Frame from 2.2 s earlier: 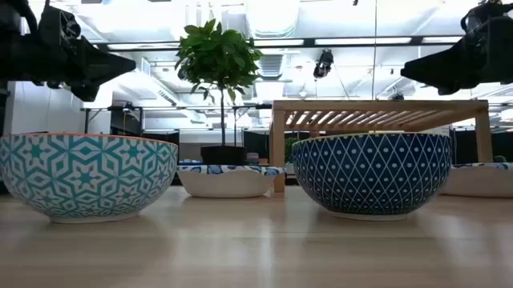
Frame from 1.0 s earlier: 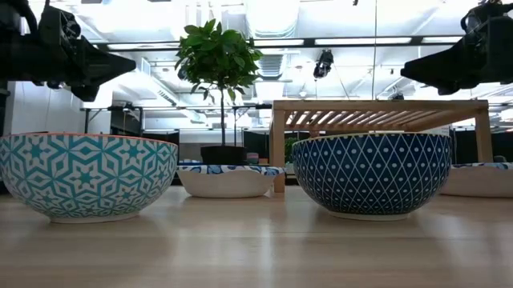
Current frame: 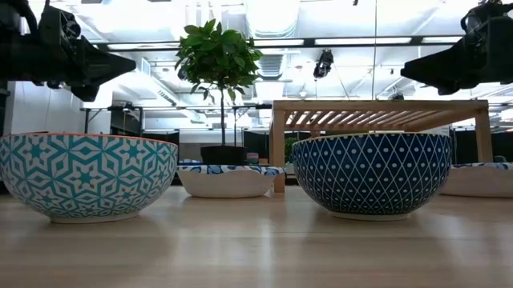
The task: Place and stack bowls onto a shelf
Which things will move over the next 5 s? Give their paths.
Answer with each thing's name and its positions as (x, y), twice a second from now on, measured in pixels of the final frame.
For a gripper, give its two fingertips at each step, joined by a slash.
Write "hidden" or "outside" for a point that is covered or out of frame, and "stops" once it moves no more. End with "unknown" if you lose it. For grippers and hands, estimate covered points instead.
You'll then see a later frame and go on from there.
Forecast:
white scalloped bowl with patterned rim: (483, 180) (483, 180) (483, 180) (483, 180) (483, 180) (482, 180) (482, 180) (481, 180) (436, 134) (379, 77) (323, 19)
robot's left gripper: (134, 66)/(134, 66) (126, 27)/(126, 27) (123, 23)/(123, 23) (116, 13)/(116, 13) (113, 13)/(113, 13) (112, 13)/(112, 13) (114, 16)/(114, 16) stops
robot's right gripper: (405, 75)/(402, 78) outside/(408, 17) (375, 5)/(373, 19) (386, 42)/(390, 52) (482, 111)/(486, 111) (493, 140)/(489, 137) (478, 146)/(476, 143) (490, 170)/(488, 165) (483, 139)/(483, 139) (430, 14)/(430, 14) outside

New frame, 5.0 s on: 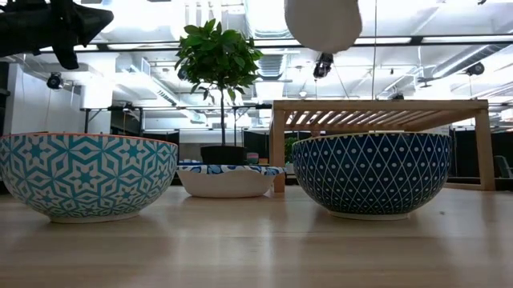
white scalloped bowl with patterned rim: (323, 19) (315, 79) (317, 85) (319, 90) (317, 96) stops
robot's left gripper: (115, 17)/(115, 17) (117, 21)/(117, 21) (117, 21)/(117, 21) (117, 20)/(117, 20) (117, 20)/(117, 20) (131, 36)/(131, 36) (161, 29)/(161, 29) (170, 117)/(170, 117) (194, 148)/(194, 148) (192, 161)/(199, 160) (195, 176)/(198, 175)
robot's right gripper: outside (325, 67)/(325, 67) (329, 85)/(329, 85) (326, 82)/(326, 82) (325, 81)/(325, 77) (329, 17)/(331, 22) outside outside/(349, 12) (354, 10)/(352, 21) stops

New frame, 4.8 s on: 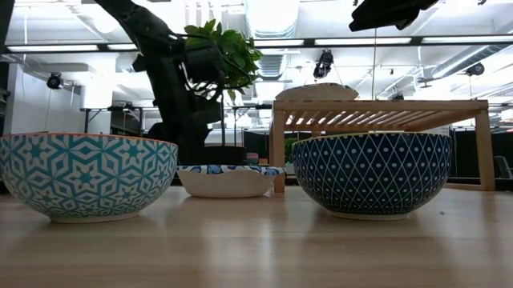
white bowl with blue floral rim: (228, 181) (230, 174) (249, 63) (284, 21) (303, 27) (306, 33) (321, 48) (319, 65) (319, 79) (319, 83) (320, 87)
robot's left gripper: (193, 174)/(200, 174) (199, 161)/(199, 161) (219, 59)/(219, 59) (253, 28)/(253, 28) (266, 39)/(266, 39) (269, 51)/(269, 51) (286, 55)/(286, 55) (283, 58)/(285, 55) (281, 61)/(286, 54) (288, 38)/(296, 26) (261, 14)/(265, 5)
robot's right gripper: (354, 11)/(352, 21) (354, 11)/(352, 21) (377, 6)/(370, 18) outside outside outside outside outside outside outside outside

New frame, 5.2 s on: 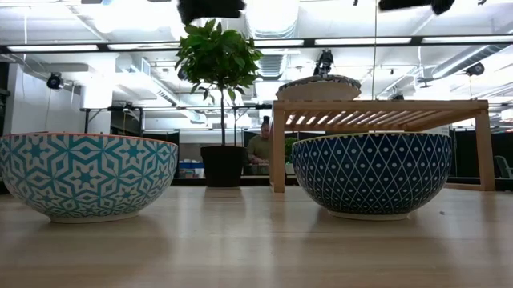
red patterned bowl: hidden hidden hidden hidden hidden hidden hidden hidden (280, 38) (321, 18) (367, 48)
robot's left gripper: (238, 15)/(241, 8) (196, 39)/(196, 35) (175, 63)/(178, 65) (169, 81)/(172, 83) stops
robot's right gripper: (379, 5)/(379, 5) (354, 35)/(354, 35) (346, 31)/(346, 31) (348, 84)/(348, 84) (316, 116)/(330, 121) (323, 165)/(338, 163) (327, 185)/(337, 182) (328, 167)/(329, 167) (273, 49)/(273, 50) (305, 20)/(306, 20) (343, 56)/(344, 56)

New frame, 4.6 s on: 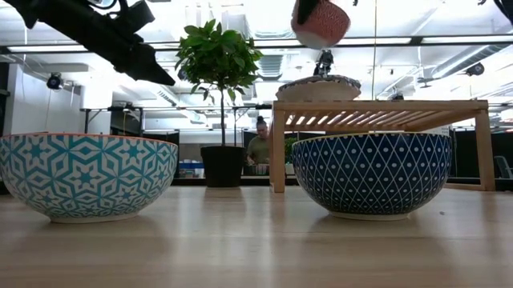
red patterned bowl: (321, 23) (378, 54) (399, 79) (399, 88) (398, 90) (397, 92) stops
robot's left gripper: (170, 79)/(173, 82) (171, 81)/(174, 83) (171, 80)/(174, 83) (171, 80)/(174, 83) (171, 81)/(174, 83) (171, 81)/(174, 83) (171, 81)/(174, 83) (171, 81)/(174, 83) (171, 81)/(174, 84) (171, 81)/(174, 83) (182, 65)/(185, 64)
robot's right gripper: (306, 24)/(307, 24) (358, 62)/(358, 62) (385, 85)/(385, 85) (382, 95)/(382, 95) (382, 96)/(383, 96) (380, 97)/(381, 97) (383, 102)/(385, 102) (380, 103)/(384, 103) (376, 98)/(384, 98) (345, 62)/(354, 65) outside/(338, 9)

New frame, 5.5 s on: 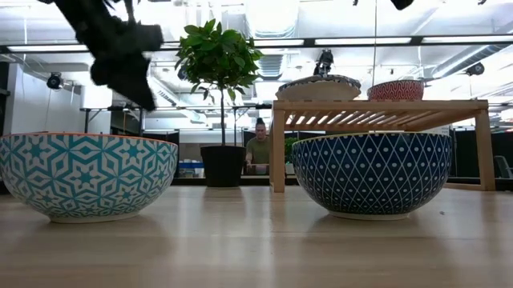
white scalloped bowl: hidden hidden hidden hidden hidden (107, 133) (189, 69) (248, 33) (281, 23) (295, 30) (307, 35)
robot's left gripper: (150, 112)/(153, 110) (130, 144)/(133, 146) (113, 155)/(119, 160) (106, 175)/(112, 180) (107, 175)/(107, 176) (106, 121)/(106, 121) (174, 33)/(174, 33) outside (275, 1)/(275, 1) (287, 22)/(287, 22) (295, 41)/(295, 41)

